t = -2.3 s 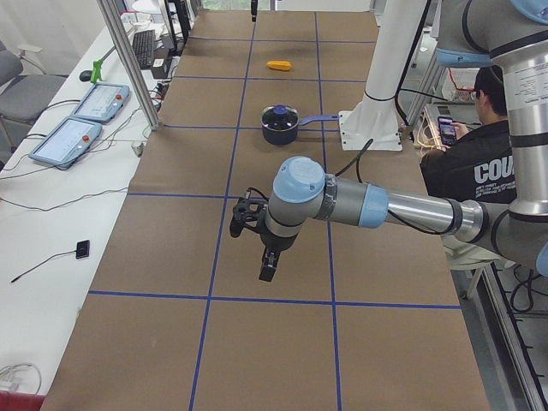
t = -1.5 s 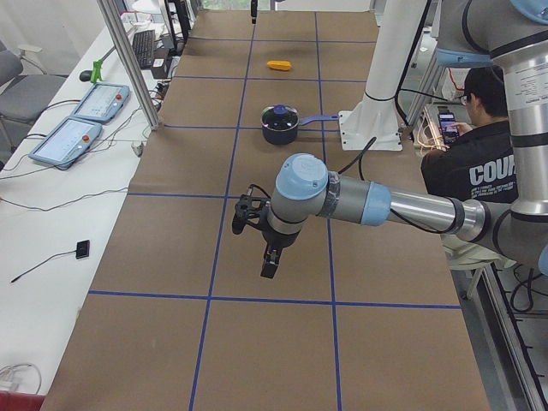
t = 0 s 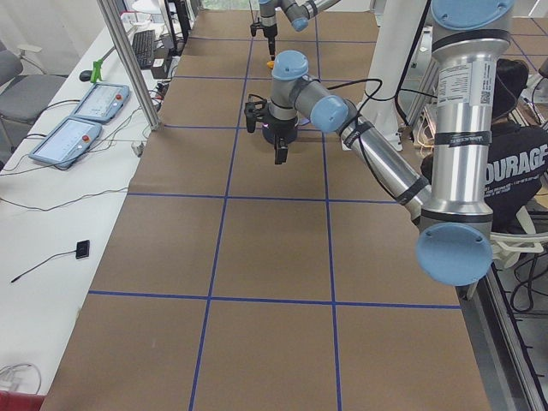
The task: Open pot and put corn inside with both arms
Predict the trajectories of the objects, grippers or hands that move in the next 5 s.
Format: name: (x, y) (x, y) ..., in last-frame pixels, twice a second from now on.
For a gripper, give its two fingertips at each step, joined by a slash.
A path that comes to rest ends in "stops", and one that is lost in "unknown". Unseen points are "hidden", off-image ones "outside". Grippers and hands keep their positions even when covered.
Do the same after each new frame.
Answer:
yellow corn cob: (279, 65) (279, 65) hidden hidden hidden hidden hidden (264, 54) (262, 53) stops
robot's left gripper: (278, 164)/(275, 141) (283, 135)/(279, 116) (288, 123)/(282, 106) (283, 119)/(277, 103) (279, 115)/(274, 100) (274, 114)/(268, 100) (273, 115)/(268, 101) (275, 116)/(270, 103) (281, 120)/(276, 107) (284, 120)/(279, 108) (284, 117)/(280, 108)
robot's right gripper: (274, 61)/(274, 53) (277, 65)/(277, 57) (278, 67)/(278, 59) (279, 69)/(279, 61) (279, 69)/(279, 66) (277, 67)/(277, 64) (268, 61)/(269, 58) (263, 57)/(264, 53) stops

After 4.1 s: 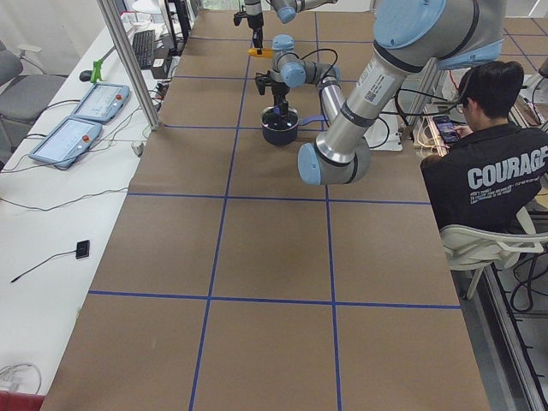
glass lid with blue knob: (280, 116) (282, 116) (284, 116) (286, 121) (285, 137) (284, 154) (283, 169) (281, 181) (280, 193) (277, 205) (274, 217)
yellow corn cob: (261, 53) (259, 54) (257, 55) (258, 60) (264, 78) (270, 96) (275, 109) hidden hidden hidden hidden
robot's left gripper: (282, 120)/(277, 107) (283, 120)/(279, 109) (284, 116)/(281, 107) (290, 122)/(288, 111) (288, 141)/(288, 130) (286, 163)/(287, 151) (284, 170)/(285, 157) (282, 176)/(284, 163) (283, 189)/(285, 177) (277, 209)/(279, 195) (271, 223)/(274, 209)
robot's right gripper: (261, 55)/(262, 52) (260, 55)/(261, 52) (258, 55)/(259, 52) (256, 62)/(257, 58) (264, 84)/(266, 80) (270, 106)/(272, 102) (279, 115)/(281, 111) (281, 118)/(283, 111) (262, 101)/(266, 93) (244, 68)/(247, 62) (239, 51)/(241, 45)

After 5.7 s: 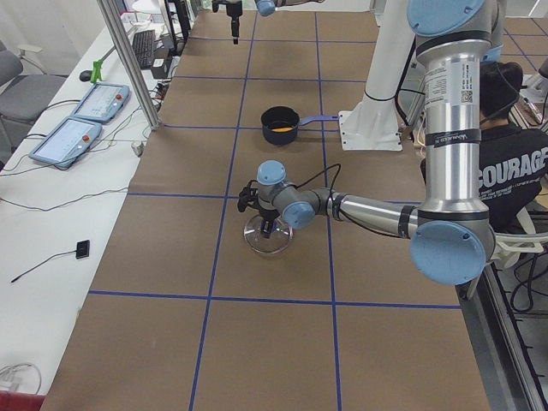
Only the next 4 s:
robot's left gripper: (267, 236)/(272, 222) (268, 242)/(272, 228) (268, 243)/(272, 228) (261, 242)/(266, 221) (250, 249)/(258, 224) (239, 272)/(253, 245) (246, 289)/(260, 261) stops
robot's right gripper: (237, 46)/(238, 39) (237, 46)/(238, 39) (237, 46)/(238, 39) (237, 45)/(238, 39) (242, 44)/(243, 37) (252, 39)/(253, 33) (265, 33)/(266, 28) (270, 25)/(272, 21) (269, 25)/(271, 20)

